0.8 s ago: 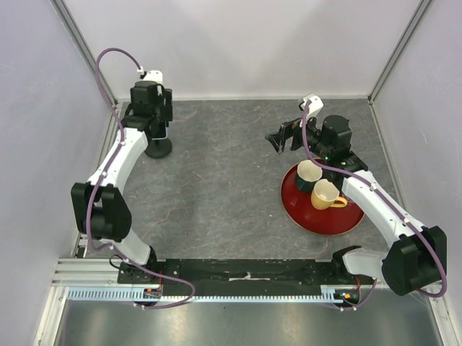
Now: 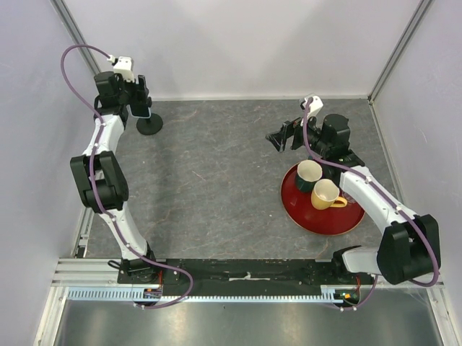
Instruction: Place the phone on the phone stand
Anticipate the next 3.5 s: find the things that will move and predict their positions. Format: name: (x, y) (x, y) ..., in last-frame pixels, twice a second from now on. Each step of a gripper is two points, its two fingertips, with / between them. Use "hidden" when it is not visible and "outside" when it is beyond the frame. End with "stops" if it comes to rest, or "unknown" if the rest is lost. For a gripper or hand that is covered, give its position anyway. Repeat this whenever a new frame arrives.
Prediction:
robot's left gripper: (129, 88)/(148, 90) (133, 84)/(151, 87) (133, 84)/(151, 86) (133, 85)/(151, 85) (133, 90)/(153, 89) (129, 94)/(150, 89) (150, 122)/(169, 113) (203, 129)/(225, 134)

